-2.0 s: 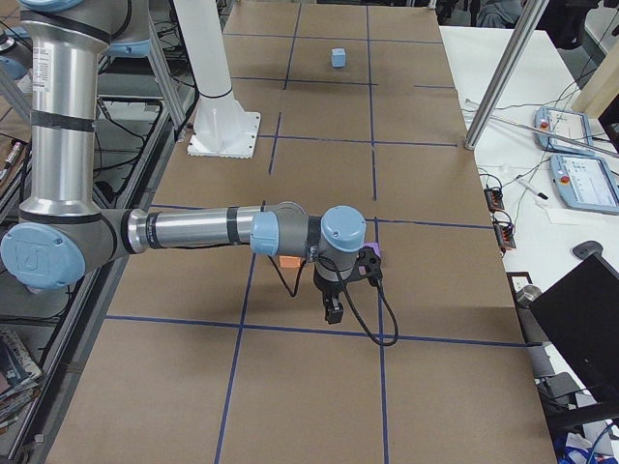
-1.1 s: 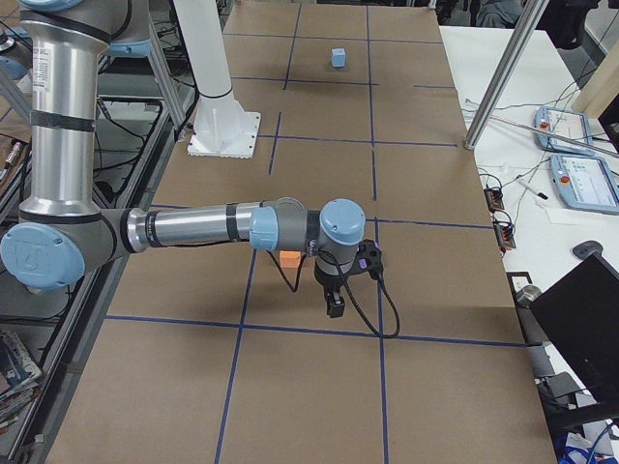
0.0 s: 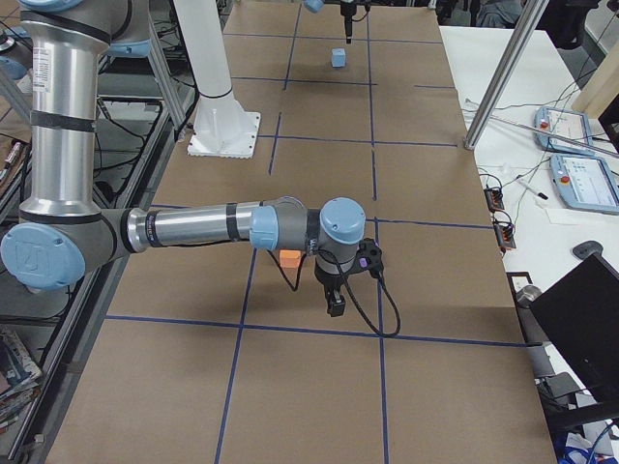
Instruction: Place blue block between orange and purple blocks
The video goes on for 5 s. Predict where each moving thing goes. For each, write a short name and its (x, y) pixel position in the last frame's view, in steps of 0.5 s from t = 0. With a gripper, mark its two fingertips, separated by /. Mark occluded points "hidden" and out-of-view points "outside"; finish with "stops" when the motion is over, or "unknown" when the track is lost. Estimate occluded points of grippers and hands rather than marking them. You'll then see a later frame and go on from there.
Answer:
light blue block: (339, 58) (339, 58) (339, 58) (345, 61) (351, 64) (343, 103) (337, 131) (336, 132) (335, 133) hidden hidden
left gripper: (336, 316)/(336, 311) (336, 317)/(336, 312) (336, 317)/(336, 312) (336, 317)/(336, 312) (336, 316)/(336, 311) (336, 316)/(336, 311) (337, 315)/(337, 310) (337, 315)/(337, 310) (337, 314)/(337, 309) (340, 289)/(340, 284) (346, 253)/(346, 249)
right gripper: (348, 44)/(348, 40) (343, 53)/(343, 47) (338, 62)/(339, 55) (343, 66)/(344, 58) (348, 70)/(349, 62) (340, 109)/(341, 101) (336, 136)/(337, 128) (339, 133)/(340, 126) (343, 130)/(343, 124) outside outside

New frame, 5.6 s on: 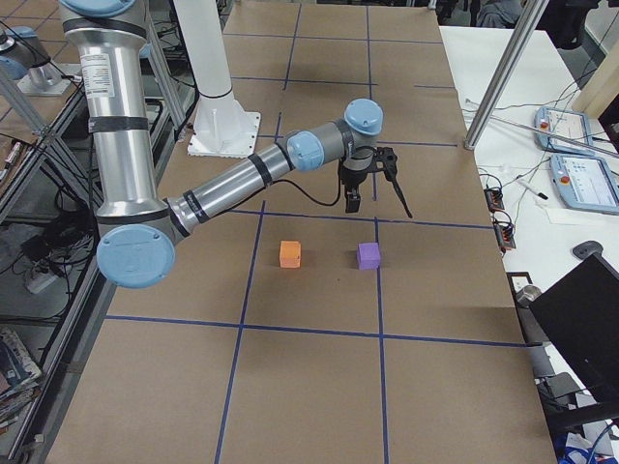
light blue block: hidden hidden hidden (335, 133) (335, 133) (336, 134) (340, 134) (345, 144) (350, 167) (344, 216) (337, 244)
left gripper: (352, 213)/(352, 209) (349, 184)/(349, 180) (345, 156)/(345, 151) (342, 132)/(342, 127) (339, 135)/(339, 129) (338, 137)/(338, 130) (340, 140)/(340, 132) (343, 151)/(344, 142) (348, 174)/(349, 165) (343, 224)/(344, 213) (335, 253)/(336, 242)

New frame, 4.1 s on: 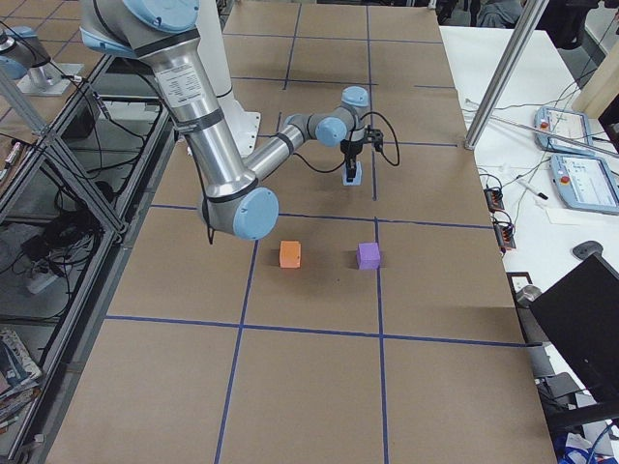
light blue block: (352, 174) (341, 232) (336, 245) (331, 250) (327, 252) (324, 253) (324, 253) hidden hidden hidden hidden
left gripper: (350, 181)/(351, 171) (340, 242)/(341, 230) (334, 255)/(335, 243) (328, 259)/(329, 248) (326, 261)/(327, 249) (325, 261)/(326, 250) (335, 258)/(335, 248) (330, 282)/(330, 274) (324, 307)/(324, 301) (320, 328)/(320, 323) (319, 327)/(319, 322)

